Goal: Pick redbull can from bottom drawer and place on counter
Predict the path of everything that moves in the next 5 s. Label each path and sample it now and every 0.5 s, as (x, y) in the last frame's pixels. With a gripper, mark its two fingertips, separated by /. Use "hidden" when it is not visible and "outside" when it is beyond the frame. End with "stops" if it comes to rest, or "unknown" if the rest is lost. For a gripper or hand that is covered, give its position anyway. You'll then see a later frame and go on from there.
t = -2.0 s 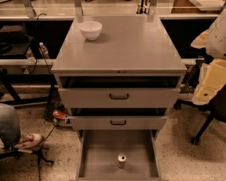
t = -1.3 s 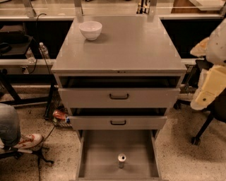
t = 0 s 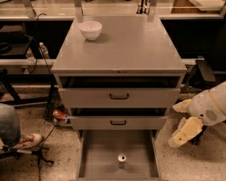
robot gripper: (174, 107)/(171, 144) (173, 113)/(168, 146) (168, 119)/(160, 147) (164, 121)/(153, 147) (164, 123)/(152, 149) (163, 128)/(150, 152) (159, 136)/(145, 158) (152, 142)/(139, 161) (151, 144)/(138, 164) (150, 144)/(137, 166) (146, 144)/(133, 169)

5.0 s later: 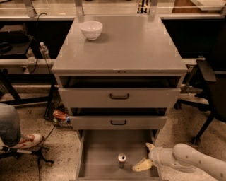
silver and blue Red Bull can: (121, 161) (121, 161) (121, 161) (121, 161) (121, 161) (121, 161) (119, 161) (121, 159) (126, 158) (132, 156) (132, 155)
robot gripper: (146, 144)/(133, 169) (143, 144)/(129, 169) (139, 145)/(125, 170) (133, 147)/(120, 171) (129, 149)/(117, 170) (125, 150)/(114, 168) (120, 154)/(114, 164) (121, 153)/(117, 161) (125, 151)/(122, 158) (130, 149)/(127, 156) (131, 148)/(128, 156)

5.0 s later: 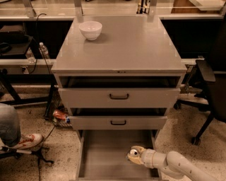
silver and blue Red Bull can: (132, 155) (141, 151) (151, 148) (152, 147) (154, 142) (162, 133) (166, 125) (168, 122) (174, 113) (179, 101) (181, 93)
robot gripper: (131, 148)/(128, 156) (140, 145)/(136, 152) (152, 142)/(147, 149) (153, 141)/(148, 148) (155, 136)/(151, 143) (163, 127)/(159, 135) (169, 119)/(166, 128) (171, 116)/(168, 126) (179, 107)/(175, 117) (184, 96)/(180, 106) (186, 88)/(182, 99)

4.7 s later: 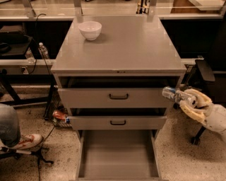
silver and blue Red Bull can: (180, 97) (182, 91) (184, 80) (185, 68) (186, 60) (178, 55) (167, 53) (158, 52) (153, 51) (150, 51) (148, 50)
robot gripper: (185, 92)/(180, 102) (187, 86)/(183, 97) (190, 75)/(185, 86) (192, 63)/(187, 75) (192, 54)/(187, 67) (183, 48)/(179, 62) (169, 46)/(168, 59) (158, 45)/(159, 58) (152, 44)/(153, 57) (149, 44)/(151, 56) (146, 43)/(148, 56)

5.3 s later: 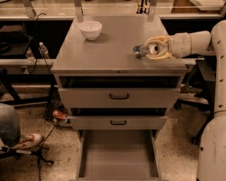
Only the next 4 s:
silver and blue Red Bull can: (146, 50) (144, 50) (141, 49) (139, 48) (137, 49) (137, 52) (141, 54) stops
robot gripper: (144, 43)/(146, 55) (143, 43)/(144, 55) (140, 43)/(142, 54) (137, 42)/(139, 54) (135, 44)/(138, 58) (135, 42)/(141, 64) (140, 28)/(147, 71) (148, 26)/(154, 70) (161, 24)/(164, 70)

